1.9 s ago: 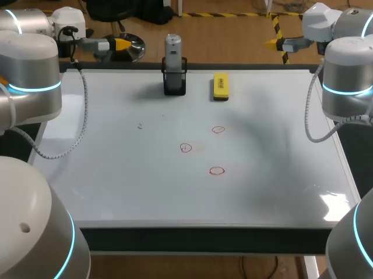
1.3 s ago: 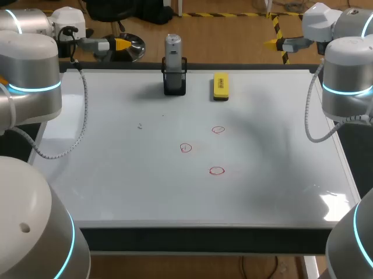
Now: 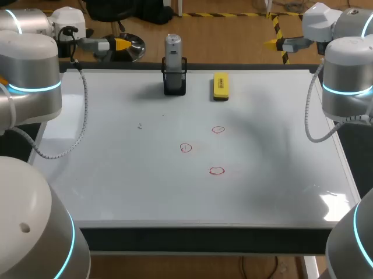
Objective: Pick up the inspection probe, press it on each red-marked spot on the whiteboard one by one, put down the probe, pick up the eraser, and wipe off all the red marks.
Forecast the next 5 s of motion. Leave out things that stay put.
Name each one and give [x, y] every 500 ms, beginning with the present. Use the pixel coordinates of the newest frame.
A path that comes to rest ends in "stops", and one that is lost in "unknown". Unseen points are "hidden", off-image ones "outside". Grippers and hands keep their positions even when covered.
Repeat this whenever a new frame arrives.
robot's left gripper: [109, 36] [109, 36] [115, 35] [130, 35] [144, 37] [158, 44] [169, 48] [172, 53] [178, 56] stops

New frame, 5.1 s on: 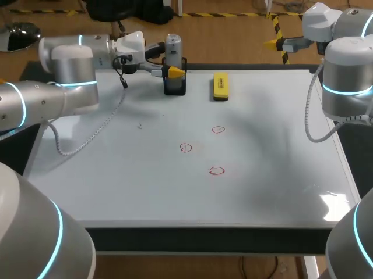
grey inspection probe: [174, 63] [174, 63] [174, 63] [174, 63] [173, 64] [173, 62] [173, 53] [172, 38] [162, 37] [145, 49] [130, 62]
robot's left gripper: [181, 56] [181, 57] [181, 58] [181, 57] [181, 57] [180, 56] [180, 46] [180, 28] [172, 20] [152, 31] [137, 56]

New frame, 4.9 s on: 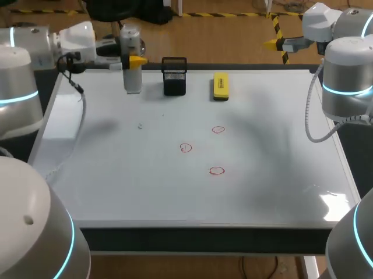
grey inspection probe: [132, 59] [125, 72] [119, 85] stops
robot's left gripper: [139, 51] [127, 68] [123, 77] stops
robot's right gripper: [282, 31] [282, 31] [282, 31] [282, 31] [282, 31] [270, 27] [249, 26] [235, 41] [226, 55] [226, 63] [226, 67]

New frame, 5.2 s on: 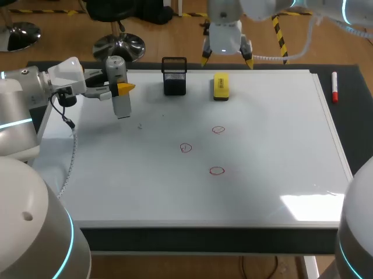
yellow whiteboard eraser: [221, 87] [221, 87] [221, 87] [221, 87] [221, 86] [221, 86] [221, 86] [223, 87] [225, 79] [236, 71] [248, 70]
robot's right gripper: [228, 67] [228, 71] [223, 75] [222, 80] [222, 82] [222, 84] [222, 85] [224, 86] [226, 77] [235, 68] [252, 66]

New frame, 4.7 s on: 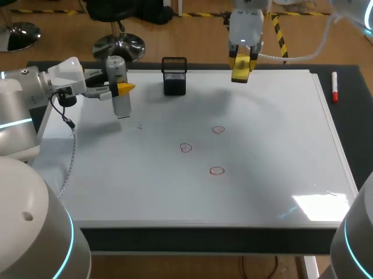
grey inspection probe: [119, 87] [119, 87] [119, 87] [119, 87] [119, 87] [119, 87] [130, 90] [143, 97] [156, 106] [168, 113] [178, 119]
yellow whiteboard eraser: [241, 69] [253, 71] [267, 73] [275, 75] stops
robot's left gripper: [125, 77] [125, 77] [125, 77] [125, 77] [125, 77] [125, 77] [136, 79] [150, 87] [163, 96] [177, 104] [185, 112]
robot's right gripper: [243, 67] [256, 68] [270, 70] [279, 75] stops

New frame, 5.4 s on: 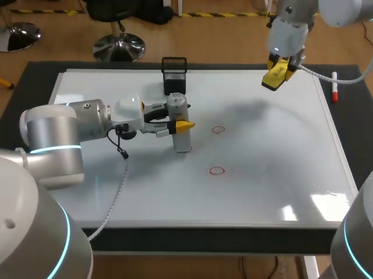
grey inspection probe: [180, 123] [185, 123] [186, 122] [186, 122] [188, 120] [181, 109] [166, 93] [140, 84] [128, 82] stops
robot's left gripper: [187, 114] [192, 114] [194, 114] [194, 114] [195, 113] [195, 101] [172, 82] [145, 74] [133, 72] stops

